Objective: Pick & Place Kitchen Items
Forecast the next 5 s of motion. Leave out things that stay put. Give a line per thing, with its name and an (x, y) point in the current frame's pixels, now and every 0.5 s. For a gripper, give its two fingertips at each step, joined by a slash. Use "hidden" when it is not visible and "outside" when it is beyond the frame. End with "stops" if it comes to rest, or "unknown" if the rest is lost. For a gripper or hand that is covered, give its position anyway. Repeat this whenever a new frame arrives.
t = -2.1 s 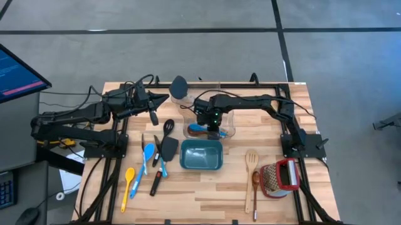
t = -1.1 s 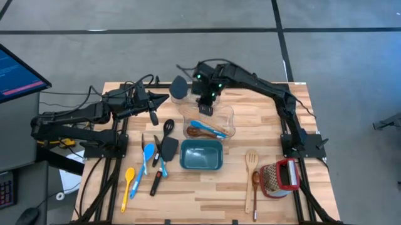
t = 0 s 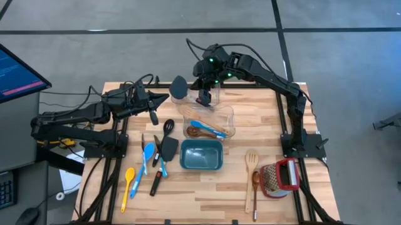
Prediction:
robot's right gripper: (191, 88)/(191, 88) (191, 88)/(191, 88) (190, 86)/(190, 86) (190, 86)/(190, 86) (200, 97)/(200, 97) (220, 98)/(220, 98) (224, 107)/(224, 107) (235, 108)/(235, 108) (235, 108)/(235, 108) (241, 125)/(241, 125) (238, 128)/(238, 128)

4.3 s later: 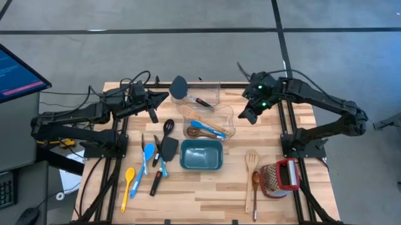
robot's left gripper: (169, 93)/(169, 93) (169, 93)/(169, 93) (170, 108)/(170, 108) (171, 107)/(171, 107) (169, 107)/(169, 107) (181, 133)/(181, 133) (154, 166)/(154, 166) (140, 164)/(140, 164) (136, 165)/(136, 165) (141, 167)/(141, 167) (141, 160)/(142, 160)
robot's right gripper: (239, 118)/(239, 118) (243, 130)/(243, 130) (226, 120)/(226, 120) (213, 107)/(213, 107) (224, 100)/(224, 100) (226, 97)/(226, 97) (220, 101)/(220, 101) (218, 103)/(218, 103) (221, 101)/(221, 101) stops

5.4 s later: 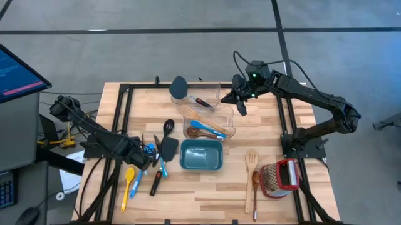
silver table knife: (144, 154) (144, 154) (145, 155) (145, 155) (145, 154) (146, 154) (154, 145) (164, 134) (176, 125) (192, 131) (196, 140)
robot's left gripper: (139, 160)/(144, 160) (141, 161)/(145, 161) (143, 163)/(148, 163) (143, 163)/(147, 163) (145, 163)/(146, 163) (146, 163)/(146, 163) (148, 160)/(149, 160) (160, 144)/(160, 144) (177, 132)/(178, 132) (191, 137)/(191, 137) (191, 148)/(191, 148)
robot's right gripper: (221, 101)/(221, 101) (221, 101)/(221, 101) (221, 101)/(221, 101) (221, 101)/(221, 101) (221, 101)/(221, 101) (221, 101)/(221, 101) (221, 101)/(221, 101) (221, 102)/(221, 102) (224, 101)/(224, 101) (228, 98)/(228, 98) (230, 96)/(230, 96)

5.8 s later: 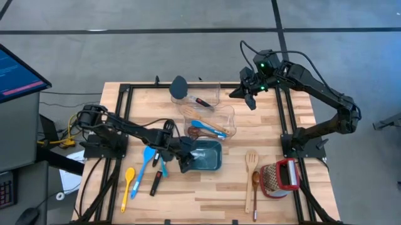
robot's left gripper: (194, 161)/(194, 161) (194, 158)/(194, 160) (195, 155)/(195, 158) (194, 138)/(194, 139) (186, 130)/(186, 130) (187, 130)/(187, 130) (187, 129)/(187, 129) (189, 115)/(189, 115) (210, 124)/(210, 124) (203, 152)/(203, 152) (168, 163)/(168, 163)
robot's right gripper: (230, 96)/(230, 96) (230, 96)/(230, 96) (231, 98)/(231, 98) (232, 99)/(232, 99) (240, 99)/(240, 99) (256, 100)/(256, 100) (267, 99)/(267, 99) (277, 99)/(277, 99) (278, 99)/(278, 99) (276, 102)/(276, 102) (274, 105)/(274, 105)

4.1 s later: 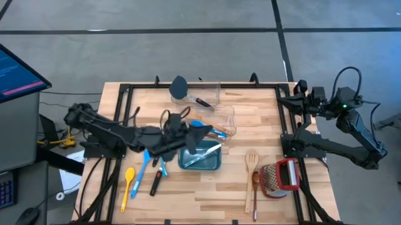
robot's left gripper: (212, 127)/(212, 127) (196, 162)/(196, 162) (166, 163)/(166, 163) (156, 167)/(157, 167) (157, 169)/(161, 168) (158, 168)/(164, 165) (162, 157)/(167, 155) (161, 164)/(166, 162) (162, 161)/(167, 159) (160, 165)/(165, 163) (159, 160)/(165, 158)

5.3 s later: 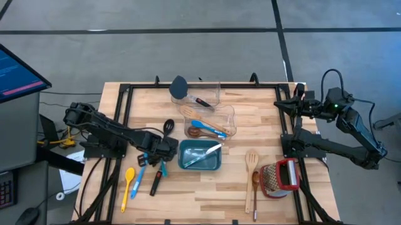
teal-handled knife: (160, 156) (160, 156) (161, 155) (163, 153) (164, 149) (168, 138) (176, 130) (189, 135) (200, 139) (201, 145) (202, 151)
robot's left gripper: (159, 162)/(164, 160) (160, 161)/(165, 159) (162, 161)/(165, 160) (164, 160)/(164, 160) (167, 156)/(167, 156) (167, 147)/(167, 147) (183, 131)/(183, 131) (201, 131)/(201, 131) (201, 144)/(201, 144) (199, 154)/(199, 154) (198, 153)/(198, 153)

